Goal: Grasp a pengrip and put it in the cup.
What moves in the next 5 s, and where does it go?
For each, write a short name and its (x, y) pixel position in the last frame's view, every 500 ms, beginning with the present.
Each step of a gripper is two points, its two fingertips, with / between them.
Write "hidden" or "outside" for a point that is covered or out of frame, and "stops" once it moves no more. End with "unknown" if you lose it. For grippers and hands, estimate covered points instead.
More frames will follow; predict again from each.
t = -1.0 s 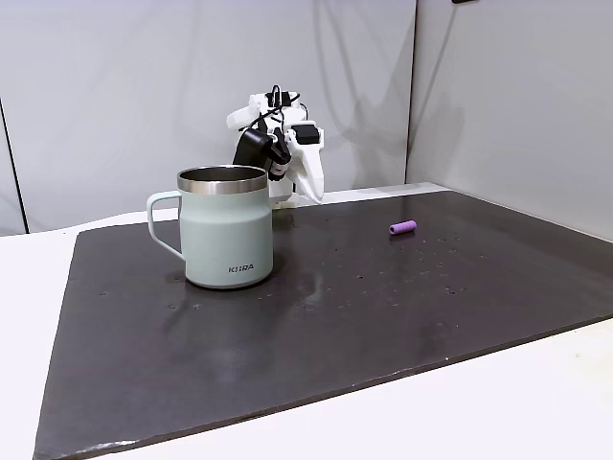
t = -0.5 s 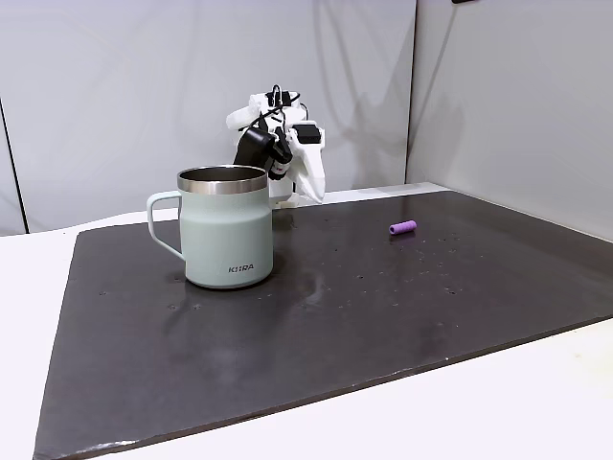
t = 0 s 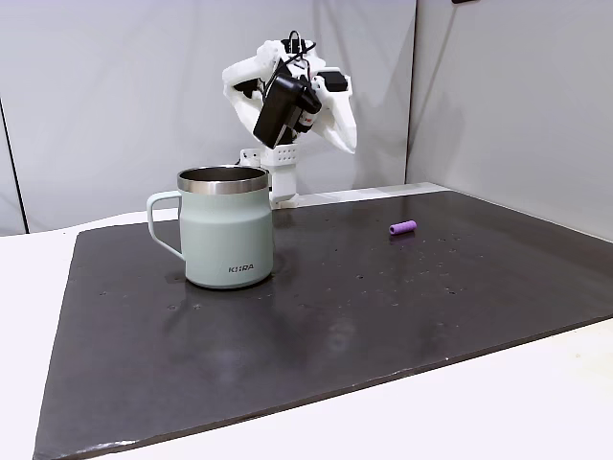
purple pen grip: (402, 227) (402, 227) (402, 227) (402, 227) (402, 227) (402, 227) (402, 227) (398, 208) (340, 166) (282, 127) hidden
white robot gripper: (351, 153)/(354, 151) (393, 158)/(397, 157) (395, 185)/(398, 184) (397, 213)/(400, 211) (399, 214)/(402, 213) (394, 221)/(412, 226) (395, 231)/(409, 237) (392, 209)/(399, 214) (335, 169)/(340, 170) (273, 133)/(279, 129) (249, 134)/(259, 125)

